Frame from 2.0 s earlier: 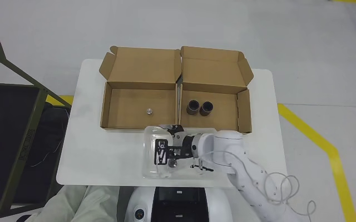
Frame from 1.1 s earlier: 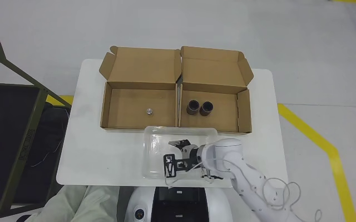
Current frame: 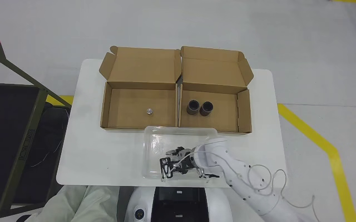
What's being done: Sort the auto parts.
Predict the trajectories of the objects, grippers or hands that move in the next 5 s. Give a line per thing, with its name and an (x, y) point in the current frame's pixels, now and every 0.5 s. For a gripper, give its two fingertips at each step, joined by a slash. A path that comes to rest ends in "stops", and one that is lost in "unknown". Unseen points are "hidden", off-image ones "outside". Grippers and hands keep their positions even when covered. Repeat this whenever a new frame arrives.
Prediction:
large silver metal bushing: (172, 163) (171, 160) (169, 151) (168, 136) (166, 120) (161, 104) (164, 99) (161, 101) (159, 105) (158, 109) hidden
robot's right gripper: (173, 174)/(170, 150) (171, 166)/(170, 159) (170, 156)/(169, 148) (164, 142)/(166, 133) (161, 126)/(163, 116) (156, 109)/(160, 98) (158, 105)/(163, 92) (158, 106)/(163, 94) (150, 109)/(154, 100) (153, 108)/(156, 100) (157, 108)/(161, 101)

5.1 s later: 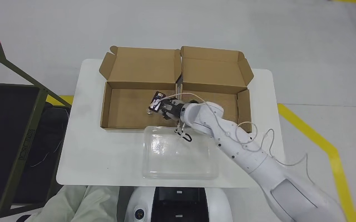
robot's right gripper: (157, 108)/(161, 101) (157, 110)/(160, 104) (158, 113)/(161, 107) (156, 116)/(161, 104) (152, 111)/(159, 96) (156, 111)/(167, 91) (180, 123)/(196, 97) (206, 131)/(231, 103) (227, 136)/(258, 111) (237, 135)/(272, 112) (237, 135)/(272, 112)

